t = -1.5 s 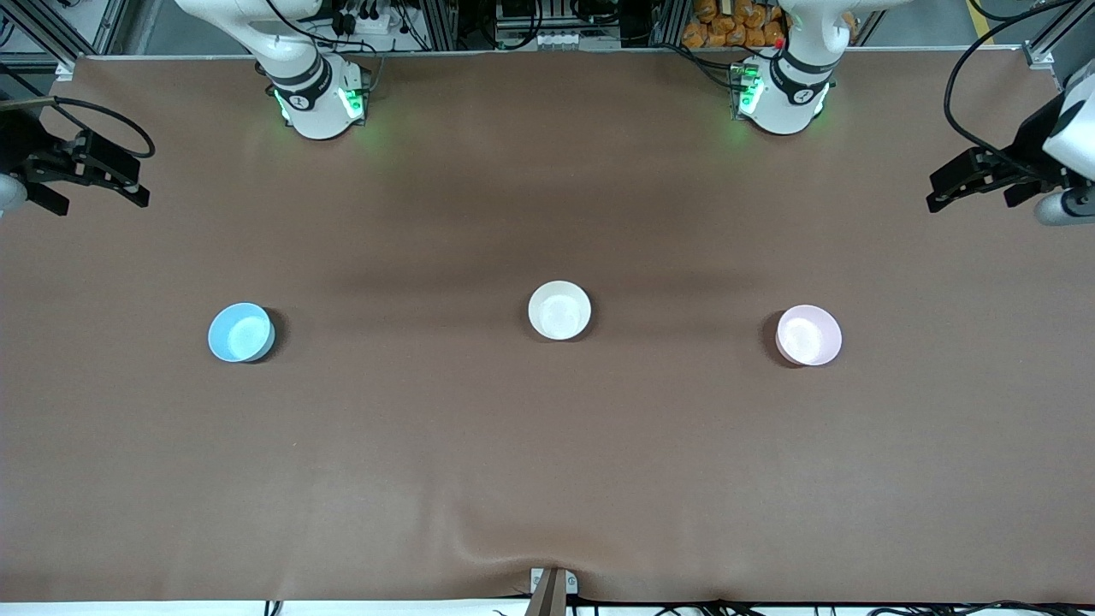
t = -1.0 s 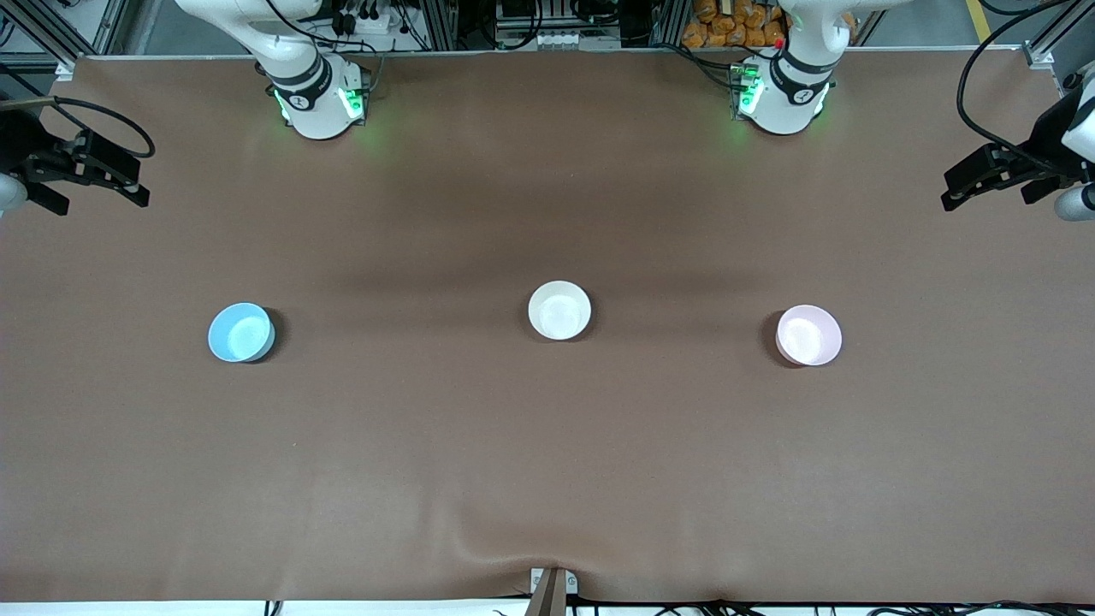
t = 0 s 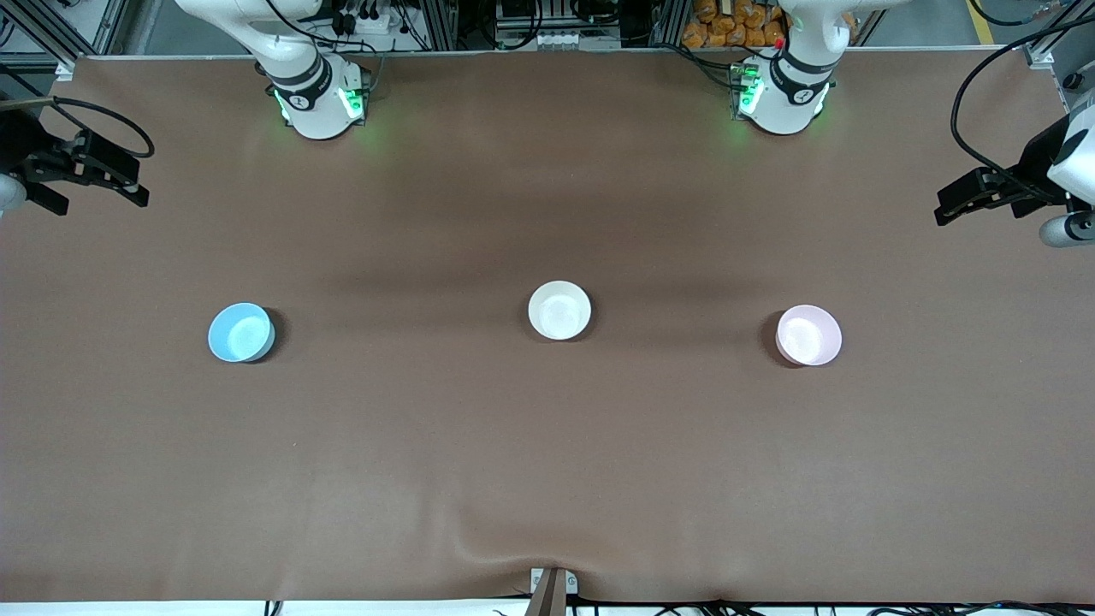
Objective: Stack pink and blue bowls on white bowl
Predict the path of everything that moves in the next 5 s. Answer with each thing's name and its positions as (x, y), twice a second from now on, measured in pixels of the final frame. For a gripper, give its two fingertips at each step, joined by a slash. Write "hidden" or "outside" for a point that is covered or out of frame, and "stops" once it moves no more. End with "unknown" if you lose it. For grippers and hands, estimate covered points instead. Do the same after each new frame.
pink bowl: (809, 335) (809, 335) (809, 335) (809, 335) (809, 335) (801, 340) (778, 341) (687, 327) (591, 309) (569, 303) (561, 300)
robot's left gripper: (940, 220)/(1010, 212) (925, 244)/(992, 236) (882, 301)/(933, 292) (847, 325)/(892, 320) (823, 339)/(854, 336) (826, 339)/(827, 339) (813, 350)/(814, 350) (719, 339)/(720, 339) (613, 314)/(614, 315) (588, 311)/(589, 311) (584, 306)/(586, 307)

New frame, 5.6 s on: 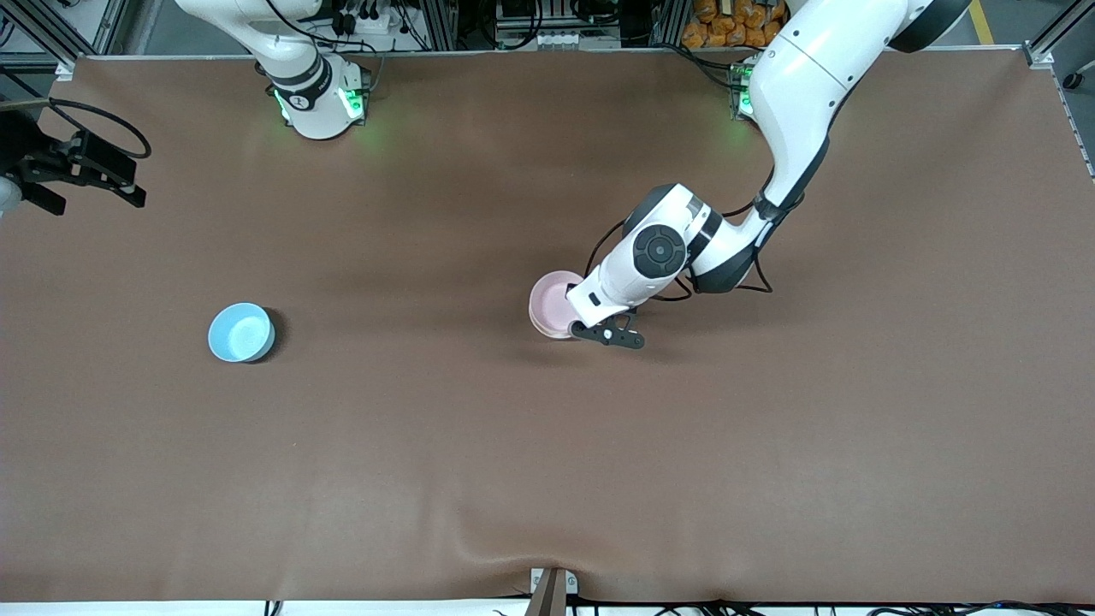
blue bowl: (241, 332) (241, 332) (241, 332) (241, 332) (241, 332) (246, 331) (252, 331) (258, 330) (315, 337) (439, 333) (536, 308)
robot's left gripper: (586, 307)/(589, 308) (606, 327)/(644, 331) (785, 325)/(844, 318) (876, 269)/(944, 256) (920, 244)/(987, 231) (924, 244)/(992, 230) (923, 244)/(990, 230) stops
robot's right gripper: (67, 207)/(140, 200) (66, 208)/(140, 200) (58, 222)/(129, 218) (96, 273)/(154, 275) (148, 315)/(194, 315) (178, 331)/(211, 329) (203, 335)/(218, 333) (223, 331)/(224, 331) (274, 337)/(275, 337) (407, 326)/(408, 327) (517, 287)/(518, 288)

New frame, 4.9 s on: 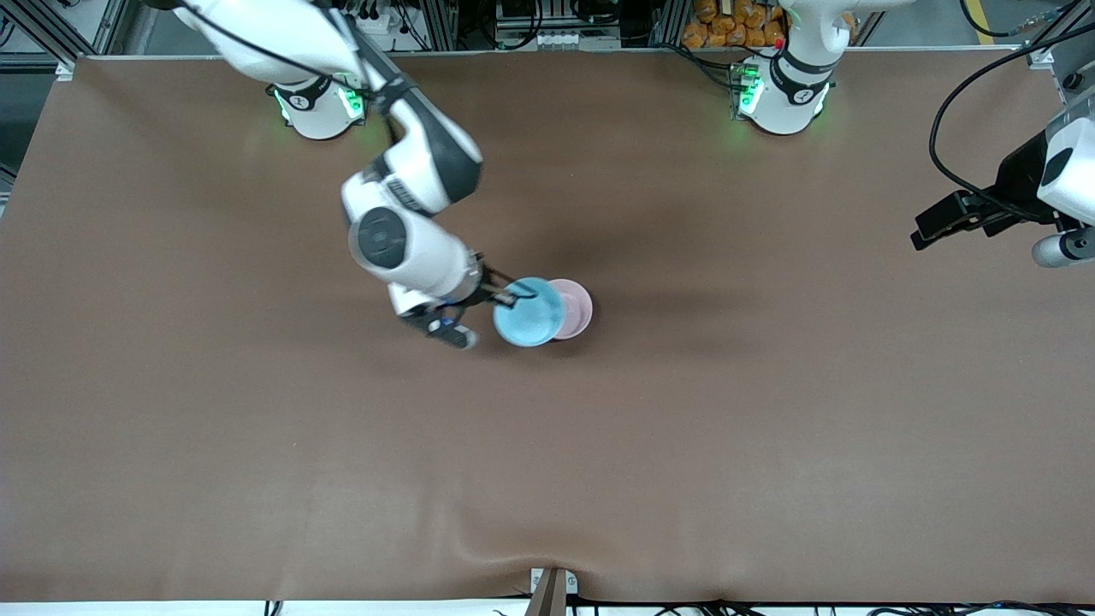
blue bowl: (529, 311) (561, 296) (561, 302) stops
robot's left gripper: (918, 244)/(982, 231) (918, 244)/(982, 231) (919, 245)/(983, 232) (921, 249)/(985, 236) (921, 251)/(985, 238) (921, 250)/(985, 238) (919, 250)/(983, 238) (917, 250)/(982, 238) (902, 243)/(968, 232) (901, 227)/(970, 218) (913, 211)/(984, 203)
robot's right gripper: (501, 298)/(502, 298) (535, 282)/(536, 282) (535, 288)/(536, 288) (537, 292)/(538, 292) (515, 302)/(537, 313) (429, 359)/(473, 383) (332, 390)/(376, 419) (206, 337)/(265, 356) (79, 237)/(156, 243) (98, 203)/(174, 204) (88, 211)/(165, 211)

